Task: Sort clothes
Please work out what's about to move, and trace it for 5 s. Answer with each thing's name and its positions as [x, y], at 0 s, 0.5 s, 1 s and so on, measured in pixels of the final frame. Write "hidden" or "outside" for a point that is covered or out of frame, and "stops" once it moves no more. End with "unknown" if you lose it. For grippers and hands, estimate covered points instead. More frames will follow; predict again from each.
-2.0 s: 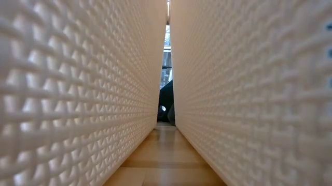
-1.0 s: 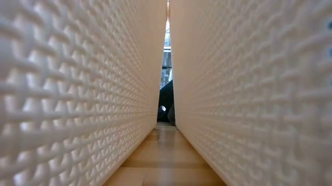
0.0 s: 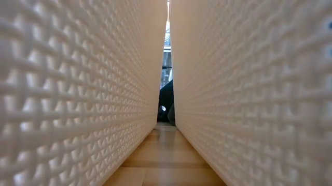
white woven plastic basket: [250, 87] [250, 87] [250, 87] [250, 88] [200, 90] [173, 91] [166, 93] stops
white woven plastic basket: [78, 87] [78, 87] [78, 87] [78, 87] [39, 80] hidden hidden hidden hidden hidden hidden

